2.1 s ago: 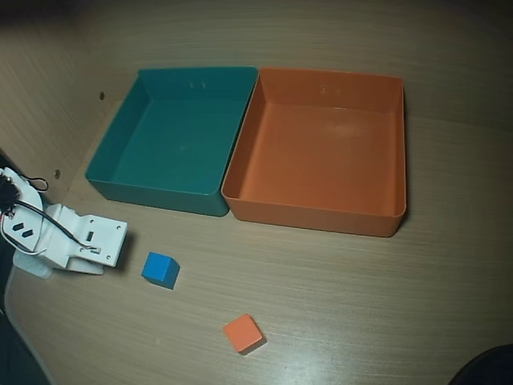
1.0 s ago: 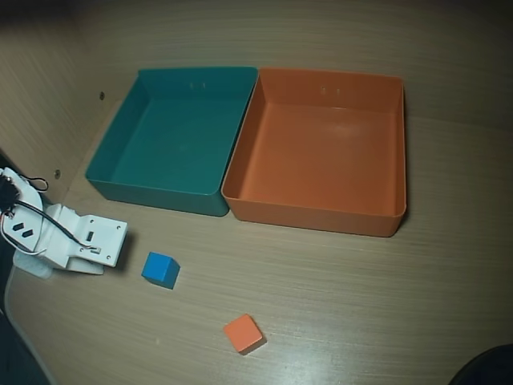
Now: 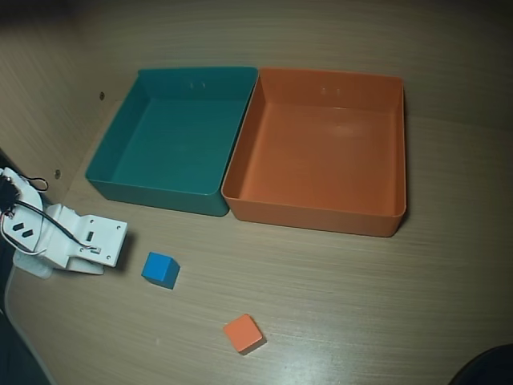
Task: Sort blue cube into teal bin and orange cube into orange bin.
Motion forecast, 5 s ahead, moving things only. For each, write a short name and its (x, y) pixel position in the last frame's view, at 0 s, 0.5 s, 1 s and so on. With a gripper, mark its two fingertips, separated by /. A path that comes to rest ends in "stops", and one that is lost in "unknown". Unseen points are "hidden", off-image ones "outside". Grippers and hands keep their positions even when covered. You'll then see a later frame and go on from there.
blue cube: (161, 270) (161, 270) (161, 270) (161, 270) (161, 270) hidden hidden hidden hidden (156, 101) (157, 126)
gripper: (102, 275)/(102, 274) (102, 275)/(102, 274) (102, 275)/(102, 274) (93, 266)/(107, 237) (123, 271)/(140, 233) (157, 291)/(171, 255) (157, 295)/(170, 261) (158, 296)/(165, 278) (165, 257)/(172, 236) (167, 117)/(162, 105) (154, 155)/(148, 145)

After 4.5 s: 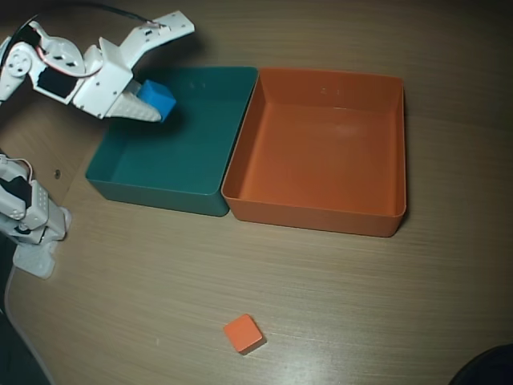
blue cube: (156, 101) (157, 126) (158, 152) (159, 162) (159, 162) hidden hidden (159, 162) stops
gripper: (167, 117)/(162, 105) (154, 155)/(148, 145) (165, 150)/(157, 134) (165, 148)/(151, 124) (188, 131)/(187, 109) (187, 240)/(192, 226) (228, 302)/(234, 287) (292, 304)/(293, 250) (267, 378)/(268, 326) (264, 378)/(262, 331) (258, 374)/(257, 355)

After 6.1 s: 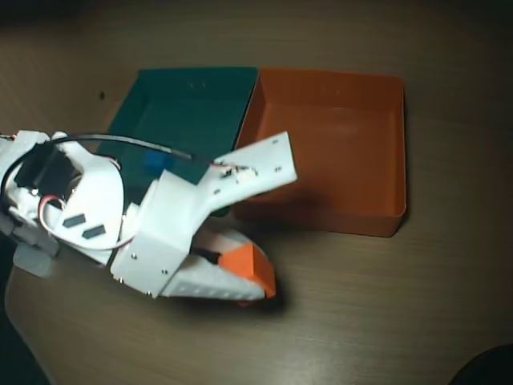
orange cube: (248, 274) (265, 216) (282, 159) (297, 148) (307, 163) stops
gripper: (266, 299)/(269, 274) (277, 122)/(275, 102) (298, 138)/(293, 121) (314, 143)/(309, 127) (312, 143)/(300, 105) (314, 144)/(309, 128) (306, 134)/(306, 133) (198, 188)/(198, 187) (130, 238)/(130, 236) (135, 249)/(135, 248) (128, 264)/(129, 263)

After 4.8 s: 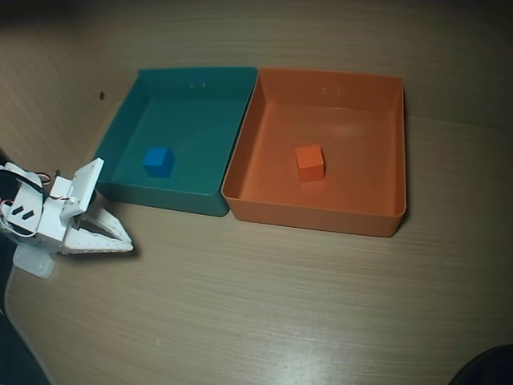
gripper: (135, 250)/(135, 249) (106, 270)/(107, 269) (102, 270)/(102, 269) stops

